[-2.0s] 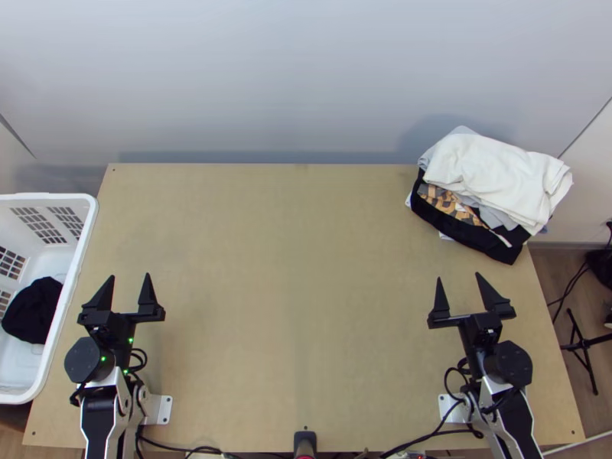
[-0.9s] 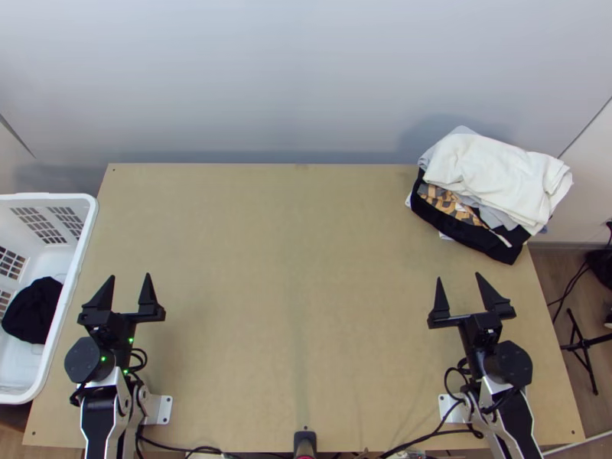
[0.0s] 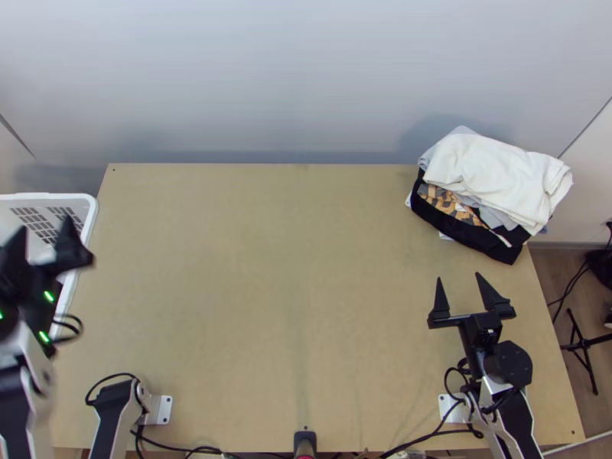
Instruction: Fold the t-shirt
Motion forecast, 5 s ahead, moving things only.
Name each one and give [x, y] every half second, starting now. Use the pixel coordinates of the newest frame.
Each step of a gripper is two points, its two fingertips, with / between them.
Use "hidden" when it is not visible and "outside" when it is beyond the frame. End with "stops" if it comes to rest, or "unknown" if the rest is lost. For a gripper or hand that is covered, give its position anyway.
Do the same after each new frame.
black t-shirt: [32, 310] [32, 310] [32, 310] [33, 308] [32, 305] [24, 291] [30, 232] [93, 225] [195, 234] [251, 252] [272, 265]
robot's left gripper: [32, 227]/[78, 217] outside/[8, 204] outside/[7, 248] [17, 300]/[36, 279] [41, 301]/[44, 298] outside outside outside [162, 134]/[162, 134] [284, 217]/[284, 217] [306, 251]/[331, 266]

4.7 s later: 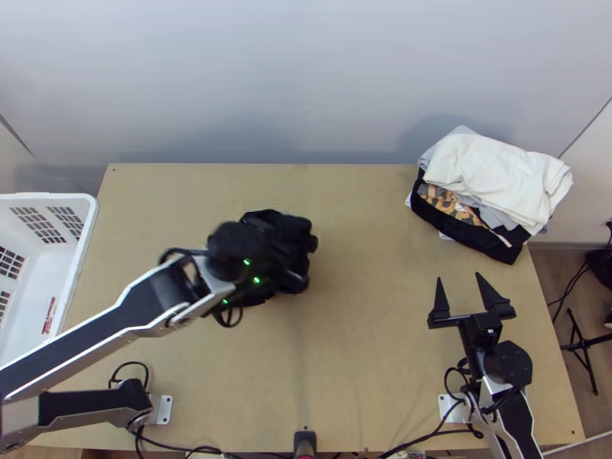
black t-shirt: [260, 261] [279, 267] [290, 271] [290, 271] [290, 271] [290, 271] [290, 271] [290, 271] [290, 271] [297, 270] [309, 268]
robot's left gripper: [298, 242]/[298, 242] [307, 245]/[339, 263] [236, 219]/[269, 228] [142, 279]/[176, 275] [122, 308]/[157, 300] [133, 298]/[167, 289] [141, 292]/[174, 283] [146, 277]/[178, 270] [149, 270]/[181, 263] [149, 269]/[181, 261] [156, 264]/[188, 257]
robot's right gripper: [435, 278]/[475, 272] [435, 278]/[475, 272] [435, 278]/[475, 272] [435, 278]/[475, 273] [424, 282]/[461, 276] [399, 284]/[433, 272] [344, 273]/[379, 274] [330, 255]/[350, 257] [335, 263]/[346, 264] [367, 258]/[367, 258] [427, 253]/[431, 255]

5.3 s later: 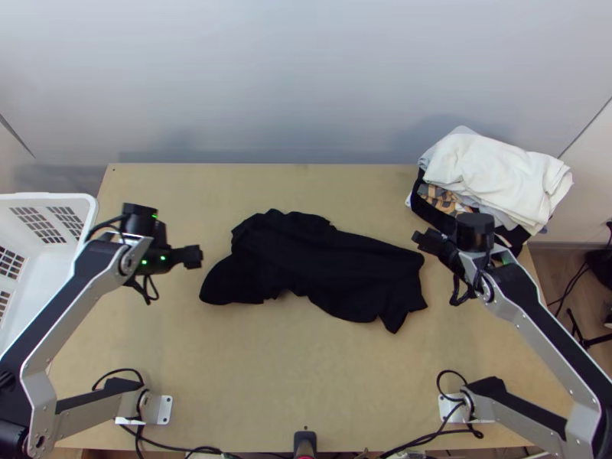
black t-shirt: [313, 269] [313, 269] [313, 269] [313, 269] [313, 269] [307, 266] [255, 251] [249, 251] [249, 251] [251, 250] [254, 249]
robot's left gripper: [168, 264]/[199, 259] [195, 258]/[226, 256] [220, 248]/[249, 246] [227, 246]/[256, 245] [230, 245]/[260, 245] [244, 234]/[244, 234] [162, 221]/[162, 221] [153, 241]/[164, 239] [156, 241]/[168, 239] [153, 243]/[165, 240] [151, 241]/[163, 239]
robot's right gripper: [423, 234]/[440, 241] [382, 255]/[400, 259] [382, 271]/[400, 274] [387, 278]/[405, 282] [388, 280]/[406, 283] [393, 284]/[410, 288] [401, 281]/[418, 287] [381, 264]/[397, 272] [356, 242]/[366, 249] [338, 244]/[351, 252] [345, 253]/[351, 255]

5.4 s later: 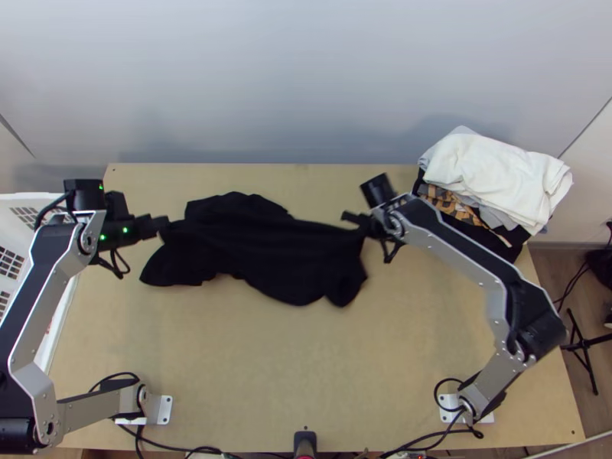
black t-shirt: [256, 248] [279, 241] [262, 248] [260, 252] [260, 252] [260, 252] [260, 252] [260, 252] [259, 250] [260, 246] [264, 240]
robot's left gripper: [154, 230]/[160, 229] [167, 207]/[168, 207] [167, 210]/[170, 209] [164, 212]/[167, 211] [163, 215]/[166, 215] [163, 219]/[166, 218] [157, 216]/[160, 215] [159, 219]/[162, 218] [158, 220]/[160, 219] [156, 216]/[159, 215] [181, 240]/[185, 240]
robot's right gripper: [363, 233]/[363, 233] [375, 192]/[375, 192] [286, 289]/[286, 289] [279, 294]/[285, 291] [308, 282]/[319, 266] [298, 306]/[307, 289] [289, 317]/[299, 302] [274, 324]/[290, 298] [282, 301]/[284, 298] [302, 201]/[302, 201] [349, 164]/[349, 164]

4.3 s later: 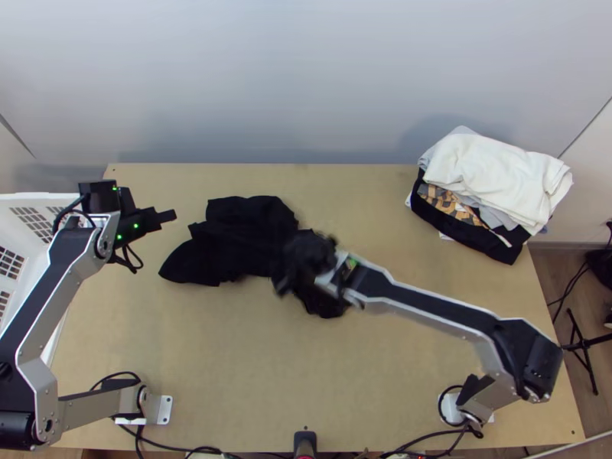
black t-shirt: [258, 249] [263, 243] [267, 236] [268, 235] [268, 235] [268, 235] [273, 230] [269, 186] [286, 196] [310, 222] [325, 269]
robot's left gripper: [155, 217]/[158, 216] [172, 230]/[176, 230] [186, 240]/[190, 239] [178, 230]/[197, 227] [188, 229]/[205, 224] [194, 228]/[211, 223] [207, 228]/[207, 228] [137, 154]/[137, 154] [34, 115]/[34, 115] outside outside
robot's right gripper: [283, 257]/[283, 257] [338, 166]/[338, 166] [354, 167]/[354, 167] [353, 172]/[353, 172] [352, 174]/[352, 174] [355, 175]/[355, 175] [375, 161]/[375, 161] [419, 125]/[419, 125] [479, 23]/[479, 23] outside outside

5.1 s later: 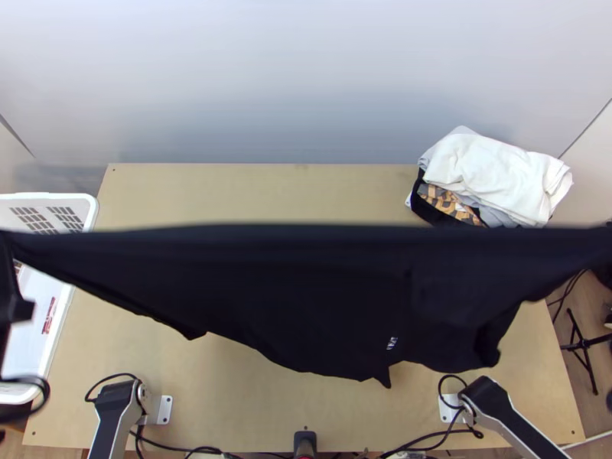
black t-shirt: [325, 287] [325, 299] [325, 319] [319, 360] [310, 356] [307, 327] [305, 299] [300, 273] stops
robot's left gripper: outside [46, 286]/[46, 286] outside outside [97, 296]/[97, 296] [156, 249]/[156, 249] [172, 222]/[172, 222] [175, 203]/[175, 203] [164, 192]/[183, 177] [149, 191]/[171, 175] [127, 203]/[152, 187]
robot's right gripper: outside [562, 268]/[562, 268] outside outside [515, 280]/[515, 280] [425, 230]/[425, 230] [417, 188]/[417, 188] [404, 171]/[404, 171] [387, 158]/[411, 170] [418, 211]/[442, 235] [414, 299]/[433, 310]

